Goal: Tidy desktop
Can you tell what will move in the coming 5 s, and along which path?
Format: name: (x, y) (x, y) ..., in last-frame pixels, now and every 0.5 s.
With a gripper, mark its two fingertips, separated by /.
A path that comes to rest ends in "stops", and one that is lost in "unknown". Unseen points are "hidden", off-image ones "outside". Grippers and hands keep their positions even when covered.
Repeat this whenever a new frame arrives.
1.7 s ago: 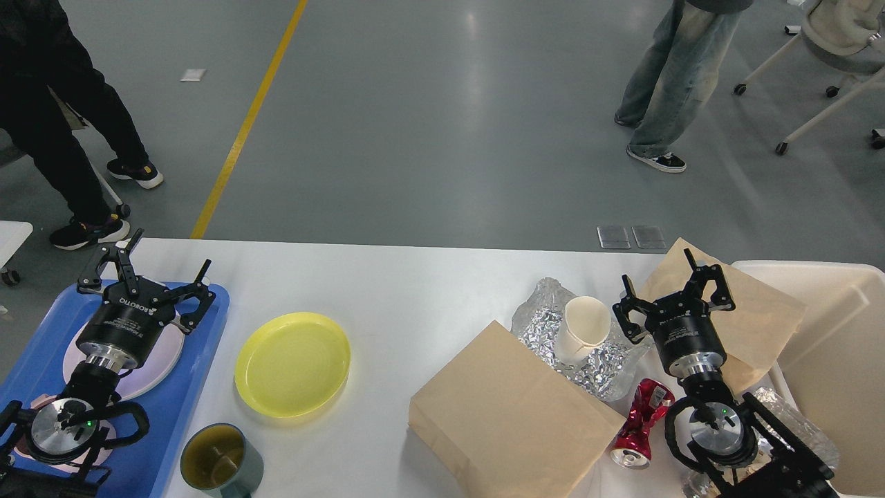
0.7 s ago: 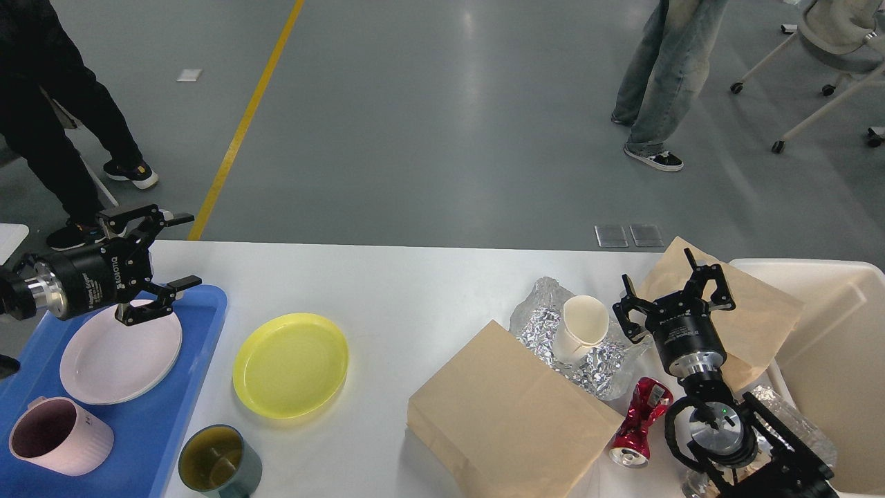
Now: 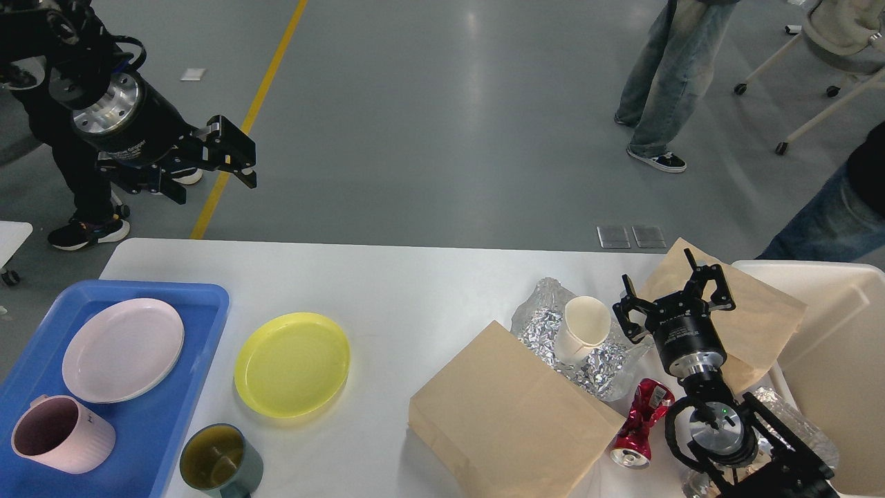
dark green mug: (221, 462) (221, 462) (221, 462) (221, 462) (221, 462) (221, 462) (221, 462) (223, 465) (209, 423) (185, 354) (151, 327)
robot's left gripper: (251, 177)/(185, 187) (295, 196)/(206, 201) (253, 234)/(157, 249) (198, 352)/(123, 367) (195, 438)/(131, 462) (218, 464)/(168, 483) (213, 482)/(197, 489) (201, 484)/(201, 484) (186, 473)/(186, 473) (148, 362)/(148, 362) (122, 335)/(122, 335)

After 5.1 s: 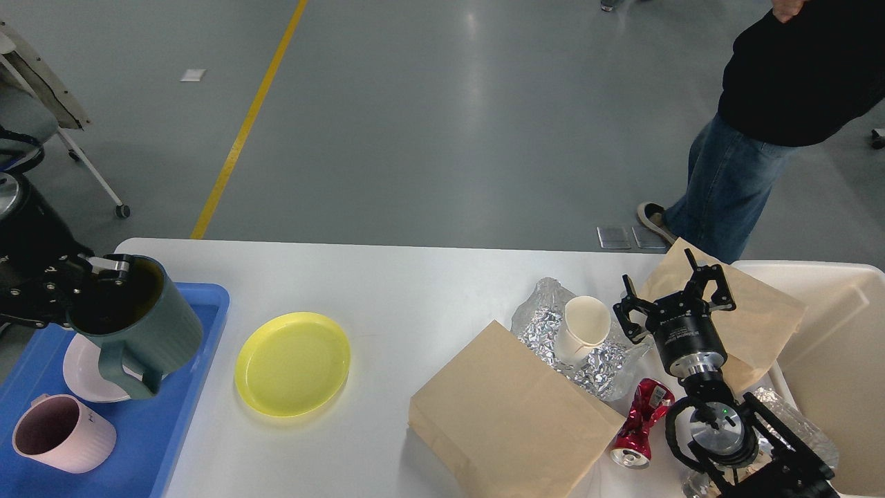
dark green mug: (137, 324) (65, 361) (84, 404) (119, 432) (122, 443) (110, 442) stops
pink mug: (62, 434) (62, 434) (62, 434) (62, 434) (62, 434) (58, 434) (51, 434) (43, 434) stops
robot's left gripper: (109, 330)/(109, 330) (3, 378)/(3, 378) (65, 427)/(64, 427) (89, 445)/(88, 445) (95, 456)/(93, 457) (81, 458)/(78, 459) (98, 440)/(49, 462) (95, 431)/(25, 461) (112, 309)/(32, 328) (279, 255)/(200, 263) (291, 273)/(220, 289)

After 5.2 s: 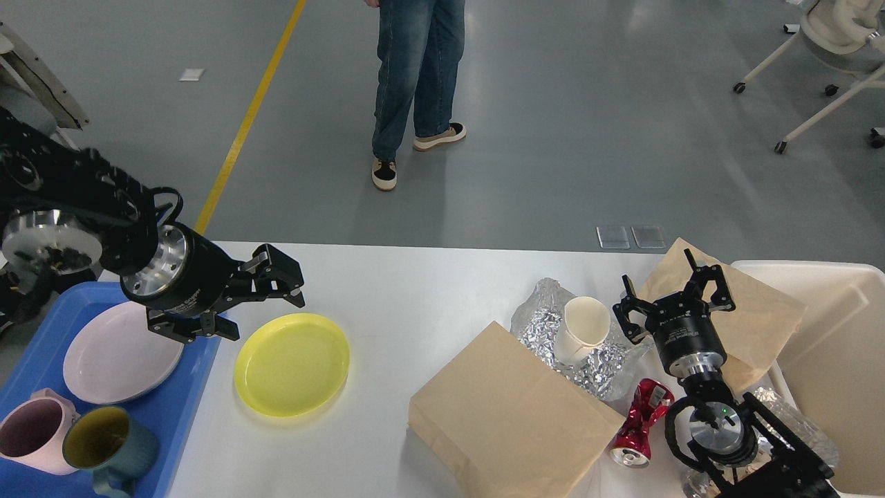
yellow plate: (292, 365) (292, 365) (292, 365) (292, 365) (291, 365) (287, 355) (268, 264) (230, 249) (147, 276) (105, 334) (116, 339)
robot's left gripper: (296, 300)/(238, 330) (285, 357)/(251, 405) (264, 367)/(233, 413) (257, 385)/(239, 409) (251, 408)/(251, 408) (251, 405)/(251, 405) (200, 312)/(200, 312) (169, 254)/(169, 254) (41, 289)/(41, 289) (53, 379)/(53, 379) (75, 375)/(63, 388)

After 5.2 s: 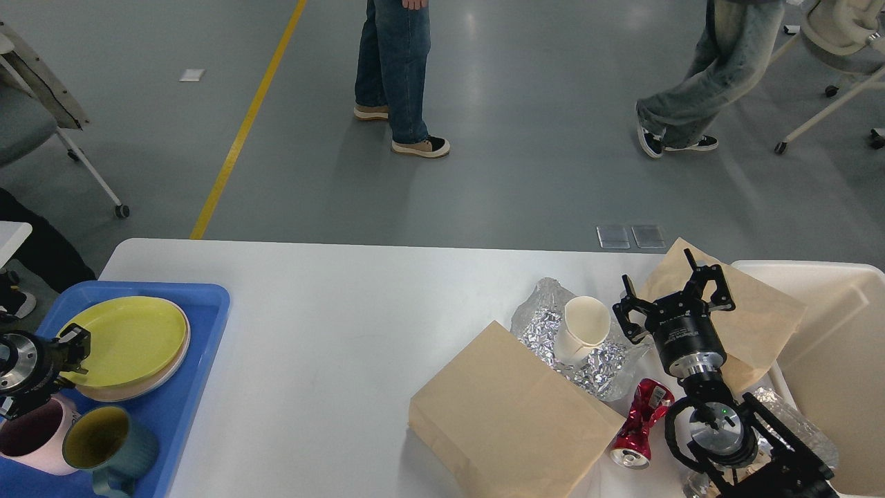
robot's left gripper: (85, 357)/(46, 401) (81, 304)/(39, 353) (143, 179)/(151, 238) (149, 150)/(205, 192) (111, 189)/(174, 223) (60, 212)/(130, 240) (76, 220)/(146, 244) (73, 214)/(145, 238) (119, 233)/(184, 255) (160, 245)/(221, 268) (154, 243)/(216, 264)

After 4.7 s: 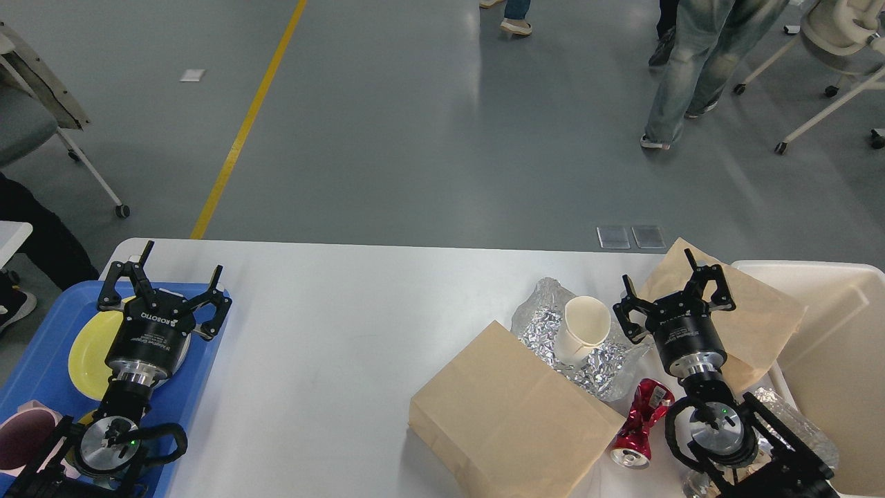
robot's right gripper: (681, 246)/(625, 270) (681, 246)/(625, 271) (681, 246)/(625, 271) (681, 246)/(625, 271) (681, 246)/(625, 271) (681, 246)/(625, 271) (703, 234)/(645, 258) (736, 236)/(676, 261) (708, 236)/(648, 259) (702, 236)/(644, 262) (708, 208)/(647, 236)

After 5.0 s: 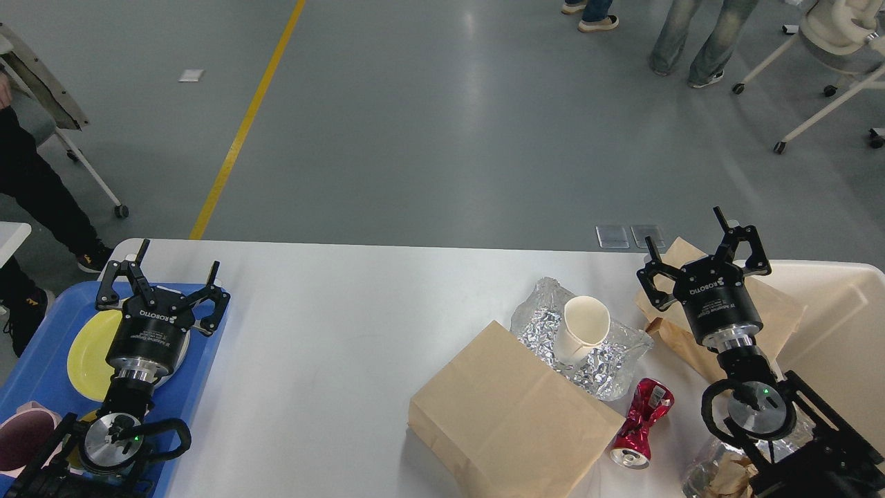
large brown paper bag: (514, 418) (514, 418) (514, 418) (514, 418) (514, 418) (515, 419) (517, 427) (520, 455) (517, 477) (546, 449) (631, 379)
robot's right gripper: (709, 207)/(647, 235) (663, 178)/(639, 230) (591, 199)/(636, 228) (576, 269)/(656, 266) (479, 359)/(550, 357) (430, 435)/(480, 401) (436, 454)/(481, 428) (474, 454)/(474, 454) (469, 479)/(469, 479) (489, 450)/(489, 450) (522, 399)/(522, 399)

